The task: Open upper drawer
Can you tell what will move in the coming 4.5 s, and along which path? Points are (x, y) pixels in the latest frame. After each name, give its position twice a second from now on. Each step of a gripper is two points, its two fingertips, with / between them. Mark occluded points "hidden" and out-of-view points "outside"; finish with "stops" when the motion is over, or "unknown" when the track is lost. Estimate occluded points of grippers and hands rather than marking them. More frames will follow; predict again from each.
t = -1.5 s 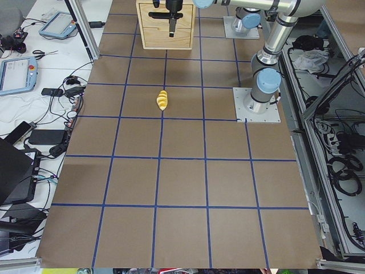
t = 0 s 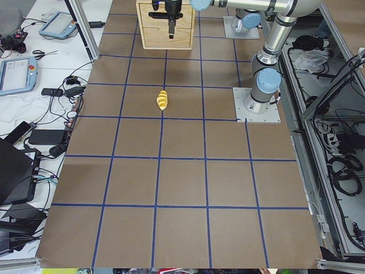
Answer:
wooden upper drawer with black handle: (165, 15) (165, 15) (165, 15) (165, 16) (165, 16) (165, 20) (165, 24) (165, 27) stops
robot gripper: (171, 38)/(171, 34) (167, 35)/(167, 31) (162, 32)/(162, 27) (160, 31)/(160, 26) (161, 33)/(161, 29) (160, 40)/(160, 36) (161, 47)/(161, 43) (162, 54)/(162, 50) (167, 52)/(167, 48) (173, 49)/(173, 44)

